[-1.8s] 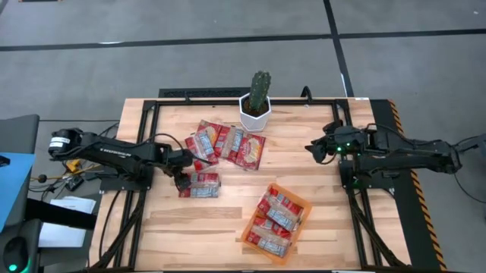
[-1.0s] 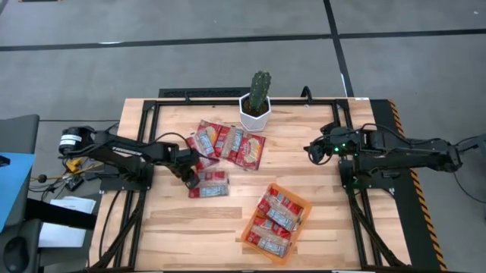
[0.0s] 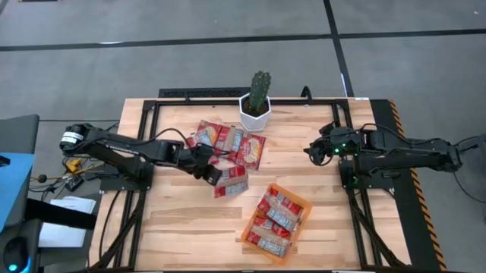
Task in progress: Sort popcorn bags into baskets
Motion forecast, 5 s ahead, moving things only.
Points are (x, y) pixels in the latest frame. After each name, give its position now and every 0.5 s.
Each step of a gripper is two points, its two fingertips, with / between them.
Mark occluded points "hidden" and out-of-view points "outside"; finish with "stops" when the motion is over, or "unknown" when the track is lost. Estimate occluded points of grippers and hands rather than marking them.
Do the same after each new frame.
red popcorn bag with blue label: (230, 181) (228, 178) (237, 181) (240, 196) (251, 229) (267, 243) (275, 243) (274, 243) (271, 239) (270, 235) (270, 234)
robot's left gripper: (218, 174)/(218, 174) (226, 168)/(226, 168) (233, 171)/(233, 171) (238, 187)/(238, 187) (258, 220)/(258, 220) (275, 239)/(275, 239) (281, 237)/(281, 238) (268, 229)/(271, 236) (258, 218)/(262, 225) (250, 209)/(254, 217) (230, 200)/(235, 210)
robot's right gripper: (303, 150)/(309, 145) (303, 151)/(309, 146) (299, 160)/(302, 153) (298, 180)/(299, 172) (303, 195)/(304, 188) (304, 196)/(306, 190) (300, 199)/(303, 193) (300, 199)/(302, 193) (296, 199)/(300, 191) (288, 205)/(291, 195) (274, 214)/(275, 204)

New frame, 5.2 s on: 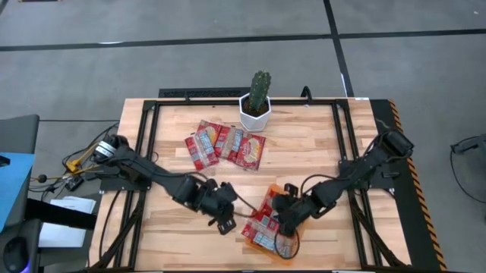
robot's left gripper: (228, 205)/(233, 215) (229, 215)/(234, 226) (235, 226)/(239, 238) (233, 223)/(236, 235) (240, 204)/(242, 215) (214, 143)/(219, 150) (200, 130)/(209, 138) (199, 132)/(208, 139) (189, 142)/(198, 145) (187, 145)/(196, 143) (192, 149)/(199, 146)
robot's right gripper: (274, 219)/(275, 210) (270, 224)/(270, 223) (265, 232)/(265, 231) (284, 228)/(284, 227) (269, 210)/(270, 208) (301, 165)/(301, 161) (311, 166)/(312, 154) (310, 159)/(313, 149) (308, 150)/(312, 141) (308, 144)/(312, 136) (307, 142)/(312, 135)

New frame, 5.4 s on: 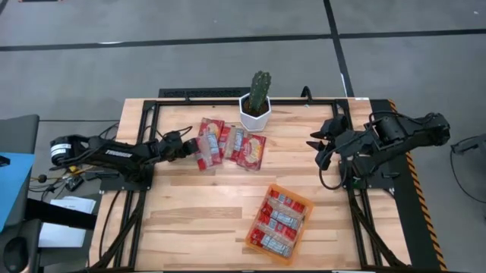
red popcorn bag with blue label: (207, 152) (213, 156) (218, 160) (224, 165) (233, 168) (241, 172) (245, 177) stops
red popcorn bag with yellow picture: (251, 152) (252, 152) (252, 152) (253, 152) (258, 151) (261, 150) stops
robot's left gripper: (197, 148)/(197, 148) (214, 149)/(214, 149) (214, 160)/(215, 160) (210, 159)/(219, 163) (223, 165)/(228, 166) (234, 168)/(234, 168) (241, 172)/(241, 172) (263, 177)/(263, 177) (268, 172)/(264, 175) (270, 167)/(270, 170) (266, 174)/(268, 179)
robot's right gripper: (307, 142)/(311, 135) (308, 148)/(310, 141) (310, 157)/(312, 149) (305, 155)/(310, 145) (299, 157)/(303, 148) (297, 167)/(299, 160) (319, 175)/(319, 169) (327, 188)/(326, 180) (333, 195)/(331, 188) (341, 206)/(339, 199) (338, 206)/(337, 200)

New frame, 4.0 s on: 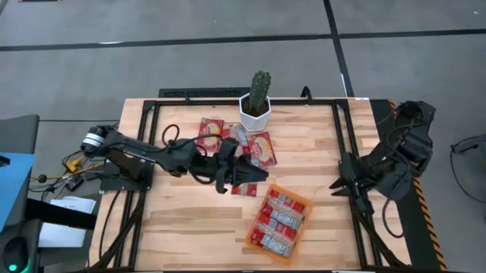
robot's left gripper: (268, 172)/(264, 175) (270, 167)/(270, 170) (266, 174)/(268, 179) (233, 202)/(231, 211) (210, 210)/(208, 220) (222, 197)/(223, 208) (216, 175)/(226, 180) (226, 166)/(232, 167) (222, 167)/(228, 169) (227, 171)/(233, 173) (229, 172)/(236, 174)
robot's right gripper: (333, 195)/(331, 188) (341, 206)/(339, 199) (338, 206)/(337, 200) (326, 211)/(326, 206) (318, 212)/(318, 208) (313, 216)/(313, 212) (286, 198)/(289, 195) (270, 162)/(273, 159) (257, 172)/(261, 170) (254, 179)/(257, 176) (245, 179)/(248, 176)

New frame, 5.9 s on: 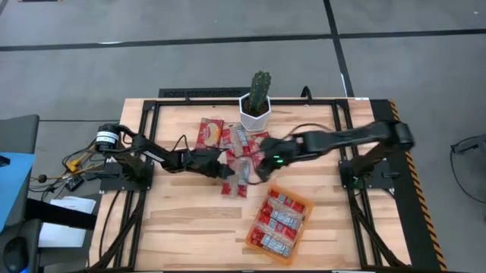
red popcorn bag with blue label: (236, 178) (246, 187) (270, 202) (279, 222) (276, 233) (275, 236) stops
robot's left gripper: (235, 173)/(236, 173) (245, 180)/(245, 180) (267, 195)/(267, 195) (276, 218)/(276, 219) (274, 231)/(273, 234) (275, 227)/(270, 239) (247, 183)/(245, 196) (228, 153)/(231, 163) (226, 152)/(231, 155) (227, 145)/(233, 146) (225, 157)/(232, 158)
robot's right gripper: (257, 168)/(260, 165) (290, 163)/(292, 160) (299, 171)/(301, 167) (312, 181)/(314, 177) (315, 182)/(317, 178) (315, 179)/(316, 175) (317, 177)/(319, 173) (315, 180)/(318, 177) (299, 154)/(303, 152) (282, 135)/(284, 134) (280, 146)/(282, 145)

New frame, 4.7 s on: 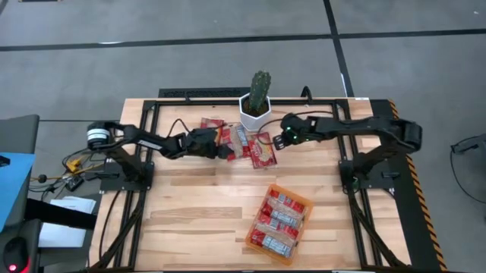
red popcorn bag with blue label: (236, 143) (237, 143) (238, 142) (240, 145) (241, 153) (247, 166) (247, 166) (247, 166) (245, 167) (242, 165) (241, 164)
red popcorn bag with yellow picture: (262, 150) (262, 150) (263, 150) (267, 149) (270, 149) stops
robot's left gripper: (229, 151)/(235, 151) (221, 151)/(228, 151) (229, 147)/(236, 147) (232, 143)/(233, 143) (239, 157)/(239, 157) (239, 162)/(239, 162) (222, 171)/(228, 171) (232, 170)/(239, 169) (235, 166)/(242, 166) (234, 160)/(240, 159) (235, 157)/(238, 157)
robot's right gripper: (281, 139)/(283, 138) (277, 146)/(279, 145) (276, 143)/(278, 142) (277, 146)/(279, 145) (281, 143)/(283, 142) (294, 149)/(296, 148) (267, 159)/(268, 159) (261, 160)/(261, 159) (252, 164)/(253, 164) (248, 164)/(249, 164) (246, 165)/(247, 165)

